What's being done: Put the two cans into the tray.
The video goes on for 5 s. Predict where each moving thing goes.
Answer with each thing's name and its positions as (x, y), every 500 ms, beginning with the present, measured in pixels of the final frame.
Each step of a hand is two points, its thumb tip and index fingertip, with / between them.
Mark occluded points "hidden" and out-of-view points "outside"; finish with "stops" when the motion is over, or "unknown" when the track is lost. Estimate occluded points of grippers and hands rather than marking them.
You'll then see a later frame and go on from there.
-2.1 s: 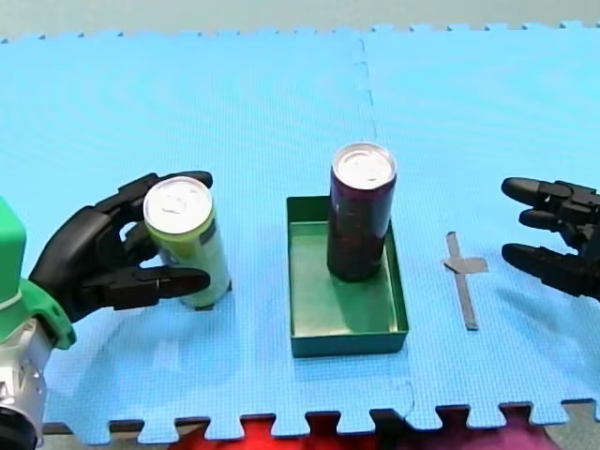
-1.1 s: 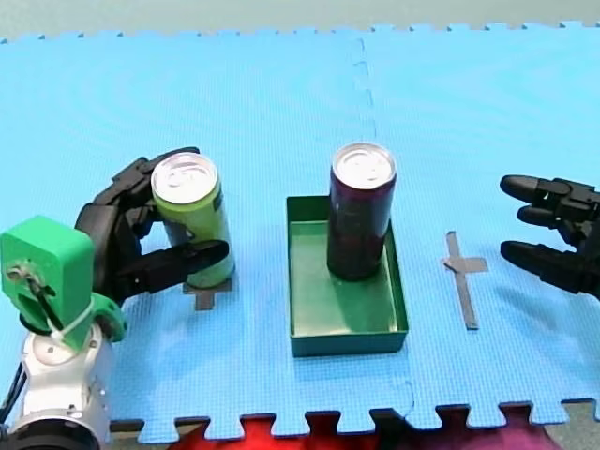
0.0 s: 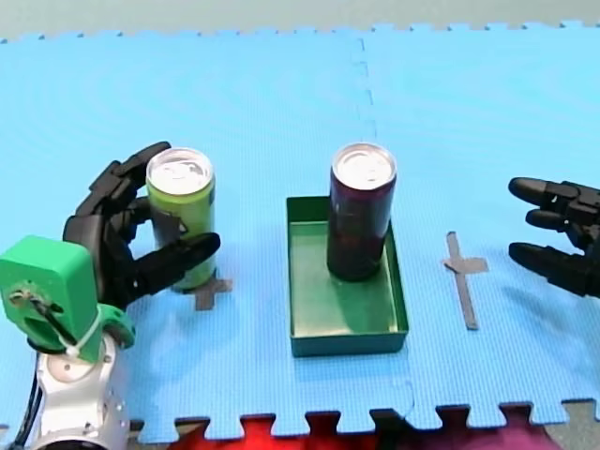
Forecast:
green drink can: (183, 217) (195, 223) (208, 220) (228, 199) (254, 171) (282, 168) (298, 183) (299, 190) (307, 194) (317, 201) (328, 210)
left robot hand: (217, 240)/(169, 146) (228, 246)/(184, 148) (241, 249)/(200, 141) (261, 236)/(221, 115) (287, 217)/(249, 82) (315, 216)/(278, 79) (333, 227)/(293, 97) (333, 230)/(289, 106) (340, 233)/(295, 110) (347, 239)/(305, 117) (357, 248)/(317, 127)
right robot hand: (512, 249)/(512, 186) (507, 252)/(506, 189) (503, 255)/(500, 193) (501, 255)/(498, 193) (501, 254)/(498, 193) (502, 253)/(498, 193) (502, 252)/(498, 192) (502, 252)/(499, 191) (503, 250)/(501, 189) stops

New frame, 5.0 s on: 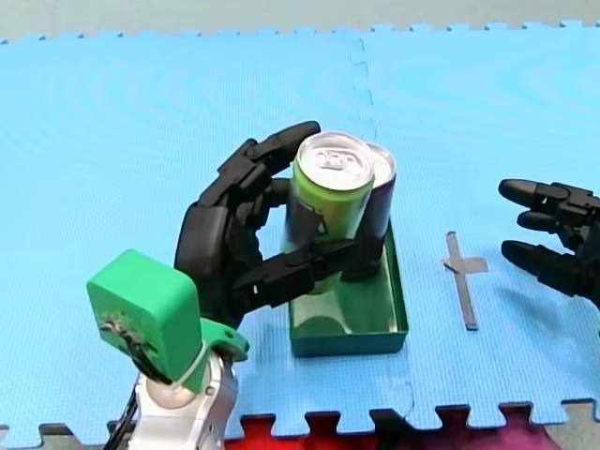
green drink can: (327, 210) (333, 215) (331, 218) (331, 225) (338, 230) (344, 233) (343, 239) (340, 242) (338, 247) (337, 251) (333, 255)
left robot hand: (356, 247)/(317, 127) (362, 252)/(322, 130) (361, 255)/(320, 135) (361, 262)/(321, 143) (368, 265)/(329, 146) (372, 270)/(335, 151) (371, 276)/(334, 157) (369, 279)/(332, 159) (367, 280)/(329, 163) (364, 285)/(328, 169) (361, 289)/(325, 175)

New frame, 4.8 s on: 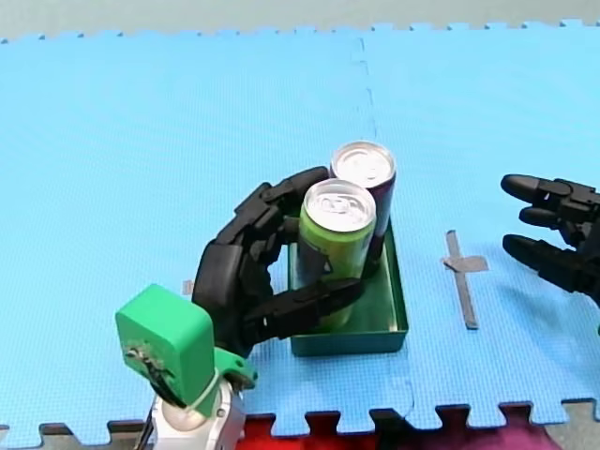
green drink can: (334, 253) (331, 258) (332, 258) (335, 262) (337, 265) (335, 266) (334, 267) (332, 268) (331, 269) (327, 271) (325, 274)
left robot hand: (361, 287)/(325, 172) (360, 292)/(324, 179) (361, 294)/(326, 179) (362, 298)/(329, 183) (363, 303)/(331, 187) (362, 304)/(330, 189) (360, 305)/(329, 190) (359, 306)/(328, 192) (359, 308)/(329, 194) (354, 310)/(329, 194) (350, 314)/(334, 200)

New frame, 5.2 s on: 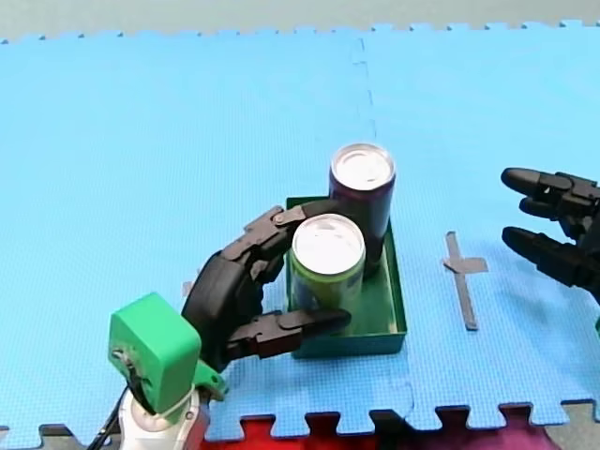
left robot hand: (349, 317)/(337, 205) (339, 328)/(328, 213) (329, 338)/(318, 220) (321, 332)/(317, 218) (296, 328)/(282, 218) (239, 320)/(232, 220) (193, 284)/(200, 227) (179, 268)/(203, 251) (174, 276)/(195, 254) (168, 287)/(184, 255) (163, 296)/(173, 254)
right robot hand: (504, 234)/(503, 175) (505, 236)/(504, 176) (506, 237)/(504, 178) (506, 237)/(504, 178) (507, 238)/(505, 180) (508, 235)/(506, 177) (502, 238)/(500, 181) (484, 248)/(481, 195) (481, 262)/(478, 209) (479, 277)/(477, 225) (477, 290)/(476, 238)

